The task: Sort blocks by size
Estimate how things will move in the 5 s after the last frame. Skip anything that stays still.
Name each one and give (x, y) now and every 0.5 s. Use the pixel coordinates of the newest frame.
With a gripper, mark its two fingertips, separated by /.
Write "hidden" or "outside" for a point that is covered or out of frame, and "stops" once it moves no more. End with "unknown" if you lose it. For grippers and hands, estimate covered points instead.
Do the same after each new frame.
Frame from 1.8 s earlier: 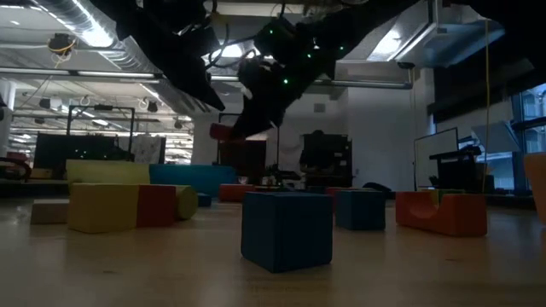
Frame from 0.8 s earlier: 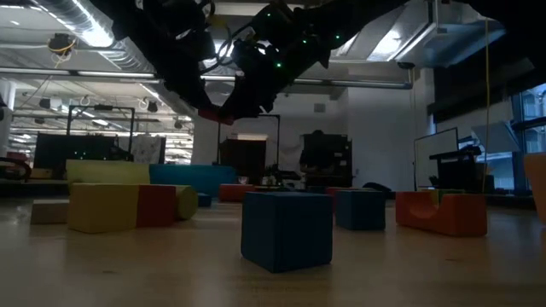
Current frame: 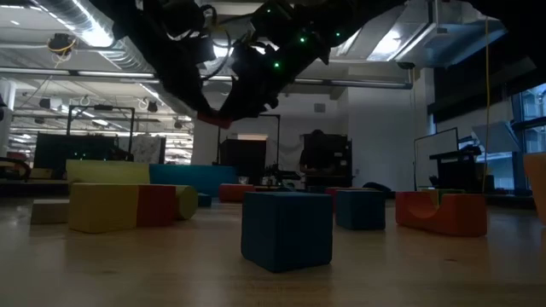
red cylinder block: (214, 119) (143, 138) hidden hidden hidden hidden hidden hidden hidden hidden hidden
red-orange block: (236, 193) (236, 193) (236, 193) (236, 193) (232, 188) (201, 137) (198, 133) (194, 128) (173, 135) hidden hidden
robot's left gripper: (211, 120)/(210, 119) (136, 132)/(140, 137) (126, 133)/(135, 140) (148, 138)/(156, 141) (181, 133)/(180, 131) (204, 119)/(201, 118) (192, 127)/(189, 124) (190, 127)/(187, 126) (177, 134)/(175, 135) (134, 136)/(136, 140) (124, 136)/(132, 141)
robot's right gripper: (219, 110)/(230, 113) (239, 137)/(247, 138) (239, 166)/(246, 165) (239, 191)/(246, 189) (230, 180)/(234, 179) (202, 128)/(207, 130) (198, 116)/(203, 119) (192, 112)/(197, 116) (201, 122)/(212, 126) (242, 155)/(246, 153) (292, 169)/(283, 167)

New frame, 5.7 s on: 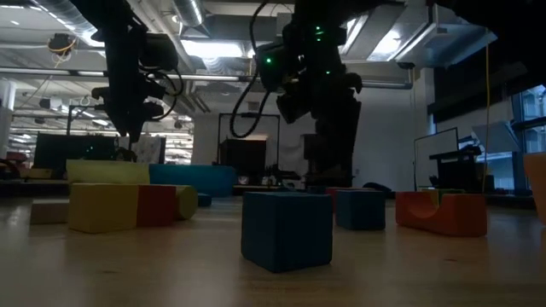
yellow rectangular block: hidden hidden hidden (391, 142) (450, 65) hidden hidden hidden hidden hidden hidden
robot's left gripper: (124, 136)/(134, 142) (125, 136)/(134, 142) (125, 136)/(135, 142) (134, 134)/(144, 139) (139, 133)/(149, 138) (139, 132)/(149, 138) (139, 132)/(149, 138) (140, 132)/(149, 137) (166, 118)/(174, 119) (180, 115)/(186, 113) (182, 115)/(187, 112)
robot's right gripper: (348, 155)/(345, 162) (346, 181)/(345, 184) (355, 200)/(354, 200) (395, 142)/(395, 143) (466, 67)/(467, 69) outside outside outside (434, 126)/(426, 123) (358, 140)/(351, 140) (361, 174)/(352, 172)

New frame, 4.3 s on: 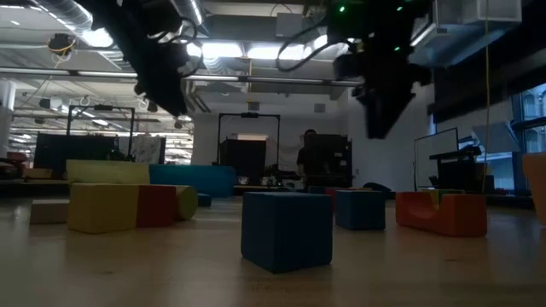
yellow block: (359, 201) (359, 201) (359, 201) (359, 201) (409, 134) hidden hidden hidden hidden hidden hidden
robot's left gripper: (178, 116)/(184, 114) (182, 115)/(187, 112) (182, 115)/(187, 112) (182, 115)/(187, 112) (194, 107)/(200, 104) (215, 97)/(218, 91) (226, 103)/(228, 95) (225, 99)/(224, 90) (126, 123)/(118, 107) (47, 76)/(8, 31) outside
robot's right gripper: (377, 134)/(369, 134) (359, 163)/(351, 163) (366, 187)/(355, 185) (371, 193)/(364, 192) (406, 132)/(396, 138) outside/(534, 60) outside outside outside/(529, 42) (403, 73)/(381, 75) (378, 83)/(360, 86)

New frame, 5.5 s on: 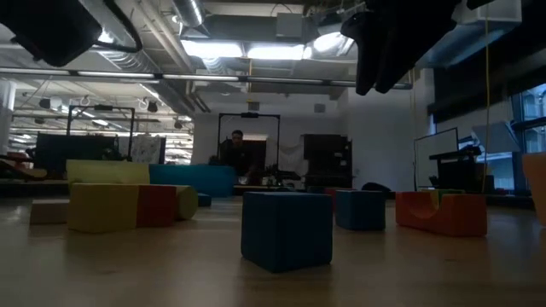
flat red block: hidden hidden hidden hidden (33, 177) (152, 97) (172, 94) hidden hidden hidden hidden
robot's left gripper: outside outside outside outside (25, 141)/(36, 134) (189, 74)/(192, 70) (164, 96)/(168, 95) (182, 130)/(185, 130) (179, 161)/(184, 164) (190, 144)/(200, 145) (212, 132)/(220, 131)
robot's right gripper: (378, 83)/(360, 86) (377, 82)/(358, 85) (377, 82)/(358, 85) (378, 82)/(358, 85) (385, 96)/(362, 98) (327, 118)/(320, 118) (275, 106)/(280, 106) (270, 109)/(274, 110) (297, 130)/(299, 131) (311, 150)/(312, 149) (318, 168)/(321, 167)

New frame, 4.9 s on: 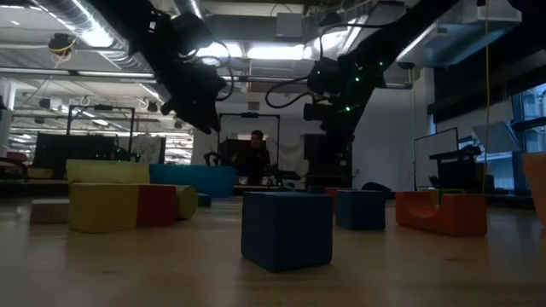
dark blue block: (317, 194) (317, 194) (317, 192) (346, 170) (419, 118) hidden hidden hidden hidden hidden hidden
robot's left gripper: (210, 133)/(218, 131) (219, 130)/(226, 127) (224, 127)/(231, 124) (229, 122)/(236, 119) (235, 117)/(241, 114) (234, 118)/(241, 115) (237, 118)/(239, 114) (235, 131)/(223, 134) (208, 158)/(190, 162) (209, 193)/(191, 197) (205, 204)/(188, 208)
robot's right gripper: (318, 167)/(321, 166) (318, 172)/(319, 170) (322, 199)/(322, 197) (343, 163)/(343, 164) (415, 108)/(413, 111) outside outside outside outside outside (539, 104)/(506, 103)

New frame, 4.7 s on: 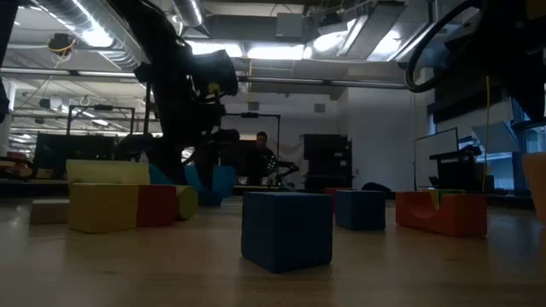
flat blue block: (204, 199) (206, 200) (213, 189) (221, 148) (211, 136) hidden hidden hidden hidden hidden hidden
small navy block: hidden hidden hidden hidden hidden hidden (282, 201) (249, 155) (231, 115) (218, 79) (210, 58)
robot's left gripper: (206, 195)/(188, 200) (204, 204)/(189, 207) (210, 197)/(205, 198) (229, 130)/(228, 132) (203, 145)/(206, 147) (197, 159)/(203, 163) (211, 148)/(216, 150) (171, 105)/(177, 98) (183, 78)/(188, 68) (196, 70)/(201, 58) (203, 66)/(207, 54)
robot's right gripper: outside (488, 94)/(463, 92) (381, 111)/(367, 107) (322, 107)/(308, 104) (292, 144)/(278, 137) (292, 191)/(274, 182) (288, 203)/(273, 195) (251, 154)/(243, 144) (215, 73)/(215, 63) (211, 62)/(212, 53) (210, 62)/(210, 52)

